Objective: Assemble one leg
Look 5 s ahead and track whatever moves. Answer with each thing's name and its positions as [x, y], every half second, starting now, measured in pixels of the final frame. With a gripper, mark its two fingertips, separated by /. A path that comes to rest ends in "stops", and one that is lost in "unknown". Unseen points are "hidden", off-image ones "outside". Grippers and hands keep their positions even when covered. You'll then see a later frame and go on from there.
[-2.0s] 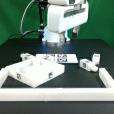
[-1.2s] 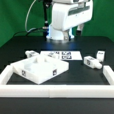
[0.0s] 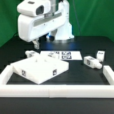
white square tabletop: [40, 68] [40, 68] [40, 68] [40, 68] [40, 68] [41, 67] [54, 70] [64, 72] [72, 75] [79, 76] [84, 76]
white table leg: [33, 54] [33, 54] [33, 54] [33, 54] hidden hidden hidden [11, 47] stops
gripper: [38, 47]/[50, 41] [25, 65]/[36, 57] [20, 71]/[32, 63] [17, 74]/[29, 66] [17, 75]/[27, 69] [22, 72]/[23, 71] [30, 73]/[31, 72] [41, 75]/[42, 74] [44, 75]/[45, 75] [58, 76]/[60, 76] [61, 76]/[63, 76]

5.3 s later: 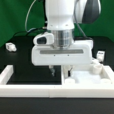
gripper: [57, 76]/[67, 76] [54, 76]/[72, 76] [55, 61]/[74, 60] [55, 60]/[74, 58] [50, 48]/[66, 46] [56, 52]/[68, 49] [57, 55]/[66, 51] [56, 53]/[65, 50] [58, 55]/[67, 51] [51, 53]/[60, 50] [47, 57]/[57, 54]

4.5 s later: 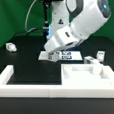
white table leg: [50, 56] [50, 56] [50, 56] [50, 56] [57, 52] [63, 50] [67, 50] [66, 47] [70, 45] [75, 43] [79, 45]
gripper: [51, 53]/[60, 50] [47, 57]/[57, 54] [48, 59]/[58, 57] [52, 58]/[56, 58] [62, 50]/[67, 50] [62, 52]/[67, 51] [65, 51]/[71, 50] [62, 46]/[69, 46] [69, 41]/[77, 40] [70, 37]/[79, 38] [70, 39]/[78, 39]

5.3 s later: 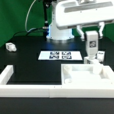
white table leg: [92, 45] [95, 43] [98, 50] [100, 56] [102, 63] [109, 65] [107, 66] [107, 66] [106, 69] [106, 70] [107, 70]
gripper: [86, 40]/[95, 39] [90, 38]/[100, 37] [88, 46]/[98, 46] [89, 47]/[99, 46] [98, 58]/[107, 57] [105, 60]/outside [103, 61]/[112, 60] [102, 61]/[112, 60] [101, 64]/[111, 63] [102, 65]/[112, 65] [101, 66]/[113, 66]

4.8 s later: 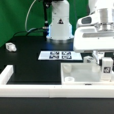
gripper: [102, 65]/[112, 65] [97, 62]/outside [95, 63]/outside [90, 62]/[111, 60] [96, 66]/outside [102, 66]/[112, 67] [103, 66]/[109, 68] [103, 66]/[110, 70] [98, 67]/outside [96, 69]/outside [101, 69]/[111, 69]

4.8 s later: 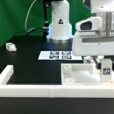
gripper: [100, 69]/[112, 69] [102, 69]/[111, 70] [104, 68]/[108, 71] [105, 68]/[108, 72] [102, 68]/outside [97, 70]/outside [103, 70]/[113, 71] [105, 69]/[112, 71] [109, 69]/[111, 72] [103, 68]/outside [99, 69]/outside

